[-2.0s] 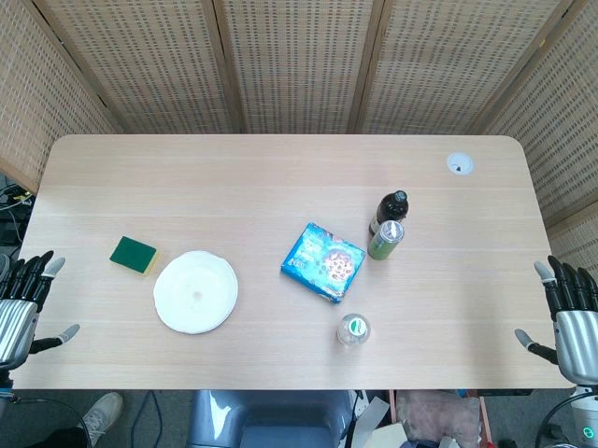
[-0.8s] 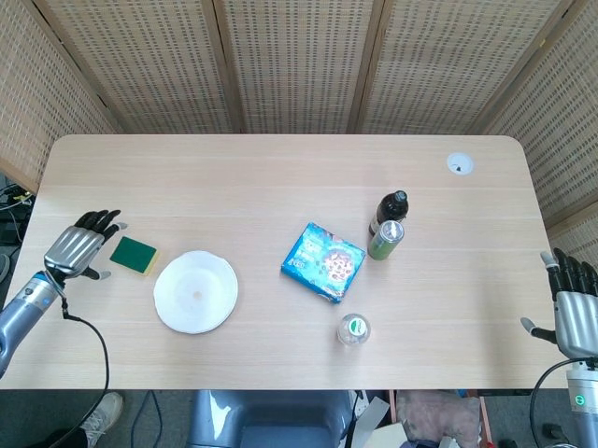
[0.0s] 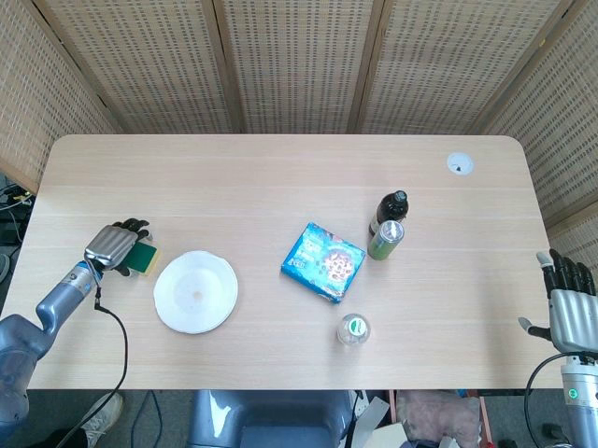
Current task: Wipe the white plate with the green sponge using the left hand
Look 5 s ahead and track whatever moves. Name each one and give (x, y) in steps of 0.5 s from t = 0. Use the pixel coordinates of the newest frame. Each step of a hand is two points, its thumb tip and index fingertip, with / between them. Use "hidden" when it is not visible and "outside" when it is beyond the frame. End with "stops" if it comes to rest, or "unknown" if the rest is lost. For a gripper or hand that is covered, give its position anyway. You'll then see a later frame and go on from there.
green and yellow sponge: (136, 256) (133, 258) (136, 243) (173, 271) (188, 308) (193, 301) (199, 295) (196, 292) (209, 299) (192, 290) (214, 309)
white plate: (195, 292) (195, 292) (195, 292) (195, 292) (195, 292) (197, 291) (203, 286) (202, 287) (198, 286) (181, 278) (203, 295)
left robot hand: (135, 273)/(151, 238) (133, 273)/(147, 244) (136, 260)/(148, 228) (166, 288)/(188, 256) (180, 323)/(205, 295) (186, 316)/(211, 289) (192, 310)/(217, 283) (189, 307)/(213, 280) (202, 314)/(226, 287) (186, 305)/(209, 277) (206, 323)/(231, 297)

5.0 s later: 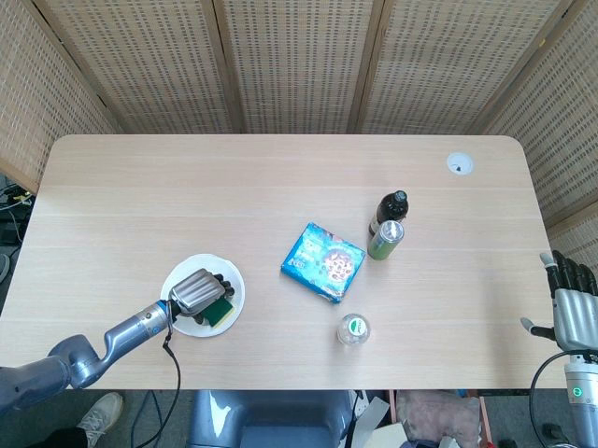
green and yellow sponge: (214, 309) (202, 291) (204, 289) (214, 286) (192, 292) (207, 285) (198, 281) (212, 293) (205, 282) (214, 296) (218, 301)
white plate: (203, 295) (204, 294) (205, 293) (214, 289) (193, 297) (207, 288) (200, 285) (198, 284) (186, 273) (197, 281) (193, 282)
left robot hand: (206, 323)/(231, 297) (194, 305)/(219, 278) (197, 303)/(221, 276) (207, 299)/(231, 273) (186, 305)/(210, 279) (200, 298)/(224, 273) (192, 296)/(215, 268) (206, 308)/(230, 280) (200, 297)/(221, 269) (208, 311)/(233, 284) (212, 316)/(235, 289)

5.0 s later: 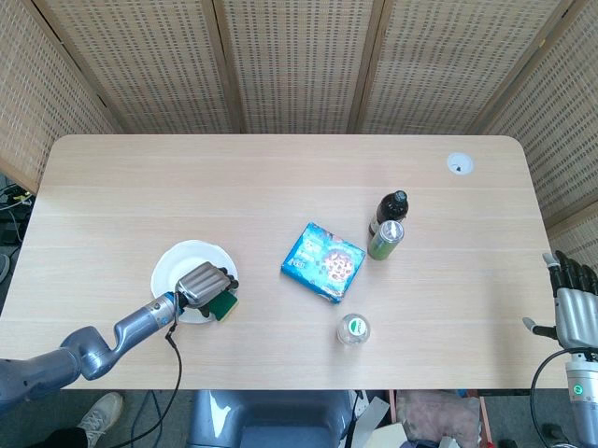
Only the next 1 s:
green and yellow sponge: (218, 301) (204, 279) (161, 256)
left robot hand: (212, 316)/(235, 289) (200, 294)/(221, 265) (161, 273)/(176, 242)

